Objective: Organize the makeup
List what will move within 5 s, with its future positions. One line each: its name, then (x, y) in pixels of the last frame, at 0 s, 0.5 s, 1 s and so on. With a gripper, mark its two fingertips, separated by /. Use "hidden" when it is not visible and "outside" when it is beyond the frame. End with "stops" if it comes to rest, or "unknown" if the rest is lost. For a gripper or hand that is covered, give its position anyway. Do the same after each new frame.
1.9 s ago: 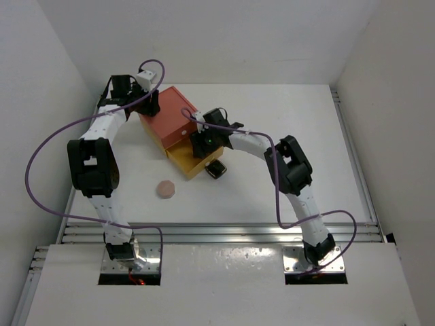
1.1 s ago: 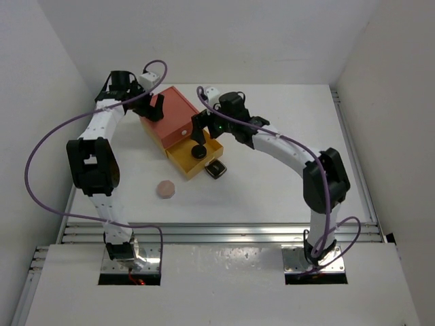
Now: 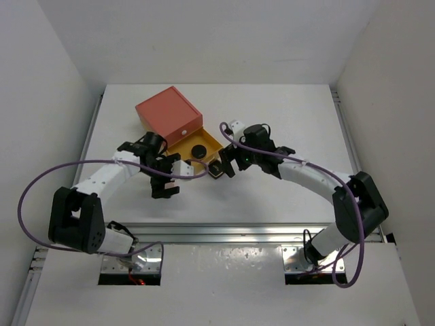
pink octagonal compact: (165, 189) (165, 189) (165, 185) hidden hidden hidden hidden hidden (184, 160) stops
robot's left gripper: (172, 175)/(170, 197) (169, 178)/(170, 199) (167, 189)/(166, 204) (181, 148)/(184, 163) (184, 145)/(191, 157) (182, 149)/(189, 161) (182, 153)/(191, 168) (183, 144)/(193, 159) (176, 119)/(190, 132) (154, 109)/(171, 118) (148, 109)/(166, 115)
robot's right gripper: (222, 169)/(238, 156) (224, 171)/(241, 158) (223, 169)/(240, 156) (224, 170)/(240, 157) (226, 172)/(243, 159) (226, 173)/(243, 160) (226, 173)/(243, 160) (220, 170)/(238, 159) (212, 170)/(228, 161) (208, 171)/(222, 163) (208, 172)/(218, 165)

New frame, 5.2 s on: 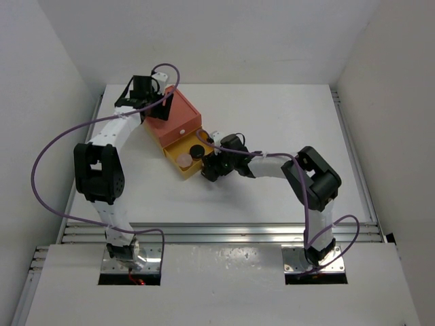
square black compact: (211, 173) (211, 174) (212, 176) (212, 178) (191, 143) (191, 143) (189, 141) stops
robot's right gripper: (207, 176)/(222, 165) (207, 184)/(219, 169) (209, 182)/(217, 170) (205, 177)/(213, 166) (187, 150)/(198, 142) (187, 147)/(199, 140) (185, 139)/(197, 131) (181, 144)/(197, 134) (182, 150)/(195, 141) (206, 167)/(210, 164) (206, 165)/(211, 163)

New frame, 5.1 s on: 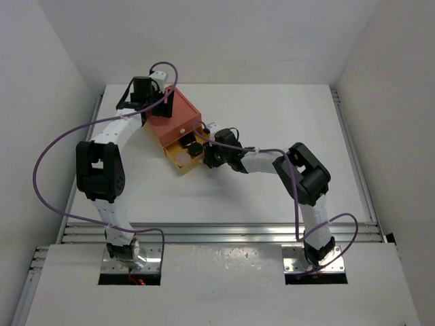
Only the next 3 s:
yellow drawer: (186, 147) (175, 134) (173, 131) stops
robot's left gripper: (154, 106)/(171, 110) (155, 106)/(172, 110) (155, 106)/(172, 110) (154, 106)/(171, 110) (136, 96)/(155, 99) (80, 124)/(102, 116) (90, 127)/(111, 119)
robot's right gripper: (204, 161)/(209, 159) (191, 143)/(196, 141) (192, 139)/(198, 138) (209, 152)/(217, 151) (260, 158)/(283, 158) (271, 161)/(295, 162) (269, 156)/(293, 157)

